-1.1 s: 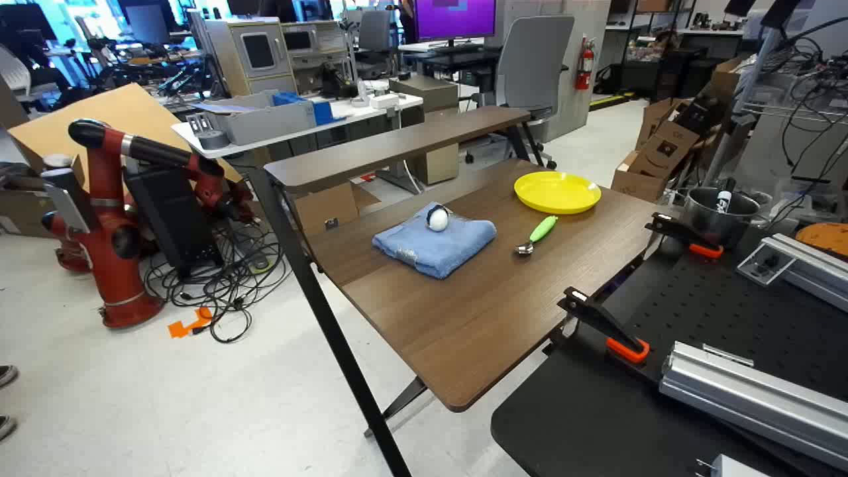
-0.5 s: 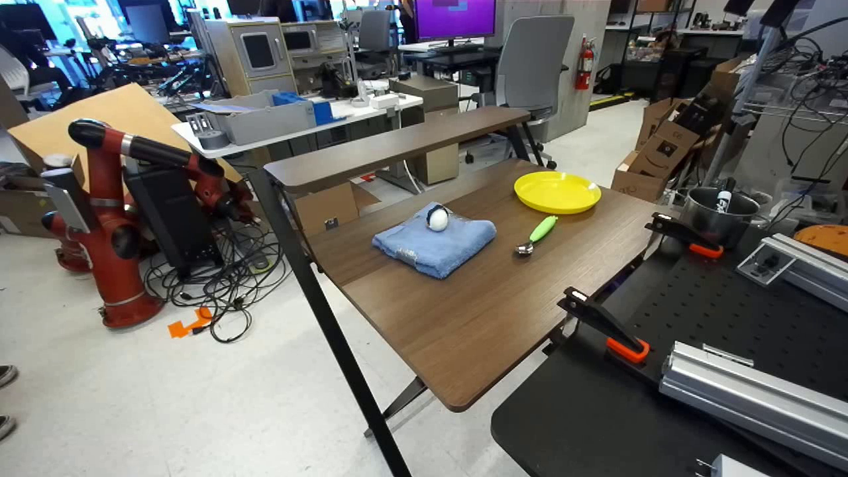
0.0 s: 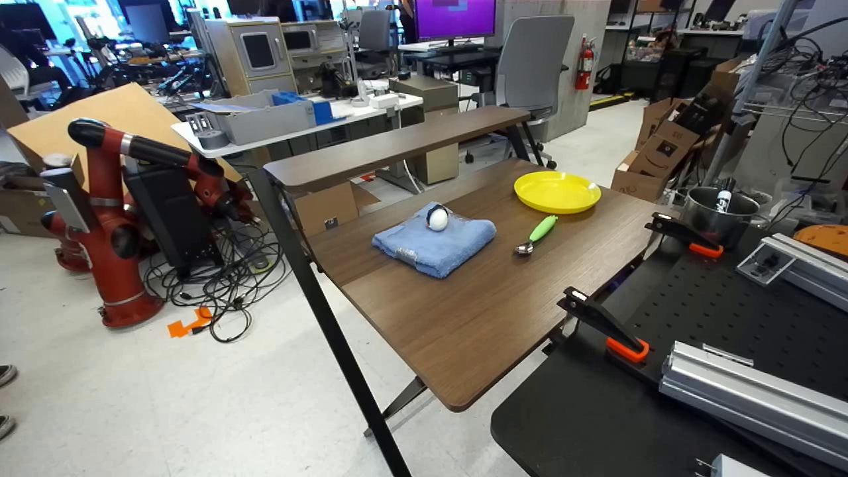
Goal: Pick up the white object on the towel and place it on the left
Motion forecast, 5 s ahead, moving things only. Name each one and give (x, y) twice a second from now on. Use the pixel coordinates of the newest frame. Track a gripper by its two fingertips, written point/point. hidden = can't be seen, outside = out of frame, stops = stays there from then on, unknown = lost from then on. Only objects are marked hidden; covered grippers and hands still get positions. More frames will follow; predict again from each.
white egg-shaped toy with dark stripe: (437, 217) (437, 217) (437, 217) (437, 217) (437, 217) (437, 217) (437, 217) (436, 220) (433, 224) (430, 228) (446, 269)
gripper: (714, 18)/(672, 9) (619, 27)/(565, 22) (550, 75)/(495, 73) (506, 126)/(454, 128) (477, 170)/(428, 175) (466, 197)/(419, 204) (461, 206)/(417, 215) (449, 217)/(428, 222) (433, 214)/(424, 216) (431, 219)/(422, 222) (447, 267)/(438, 272)

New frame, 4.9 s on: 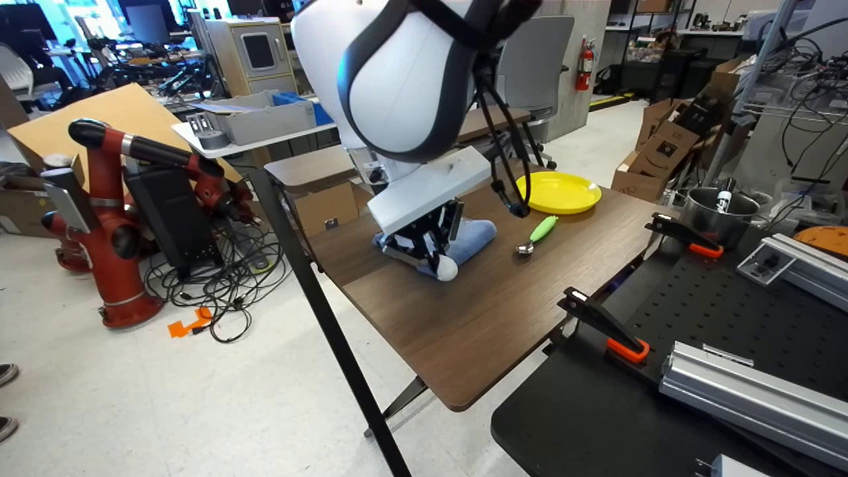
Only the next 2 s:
white egg-shaped toy with dark stripe: (444, 266) (460, 283) stops
gripper: (444, 262)/(435, 267) (459, 277)/(450, 285) (472, 263)/(442, 290) (474, 238)/(432, 273) (481, 201)/(434, 233)

